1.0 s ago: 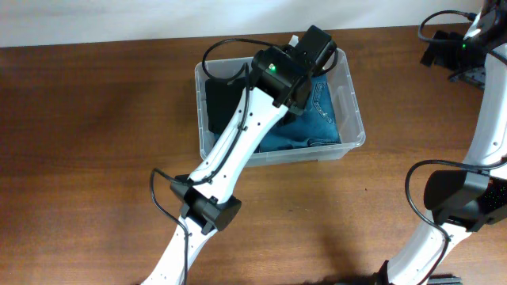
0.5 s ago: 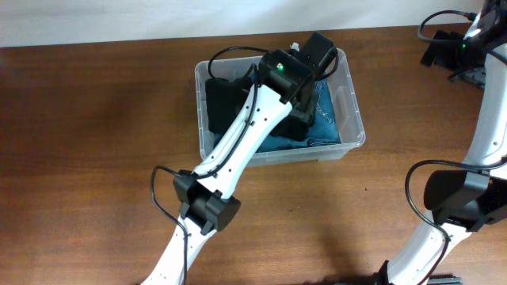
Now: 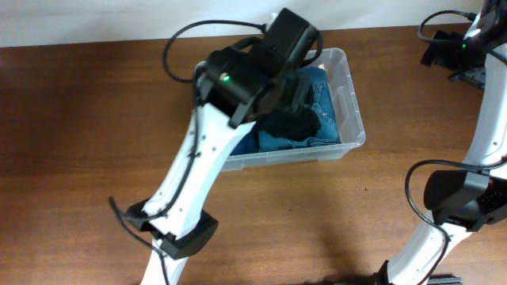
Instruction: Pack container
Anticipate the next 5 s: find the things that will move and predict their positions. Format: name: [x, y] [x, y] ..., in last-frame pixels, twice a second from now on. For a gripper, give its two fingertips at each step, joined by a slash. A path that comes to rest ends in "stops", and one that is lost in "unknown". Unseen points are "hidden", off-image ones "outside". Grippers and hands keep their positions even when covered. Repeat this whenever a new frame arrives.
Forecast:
robot's left gripper: [244, 74]/[291, 89] [192, 55]/[242, 66] [61, 2]/[135, 1] [91, 85]/[147, 83] [115, 152]/[163, 150] [122, 180]/[166, 177] [130, 182]/[174, 185] stops
robot's right gripper: [426, 62]/[468, 80] [426, 62]/[468, 80] [426, 62]/[468, 80] [426, 62]/[468, 80] [426, 62]/[468, 80] [426, 62]/[468, 80] [426, 62]/[468, 80] [426, 62]/[468, 80] [426, 62]/[468, 80] [411, 57]/[454, 73] [384, 47]/[439, 53]

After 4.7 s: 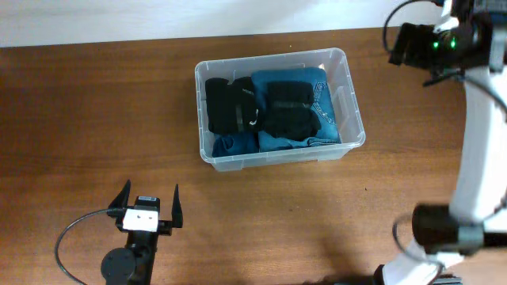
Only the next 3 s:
robot's right gripper: [393, 51]/[442, 62] [381, 71]/[434, 74] [364, 152]/[407, 149] [355, 169]/[394, 169] [350, 171]/[389, 169] stops

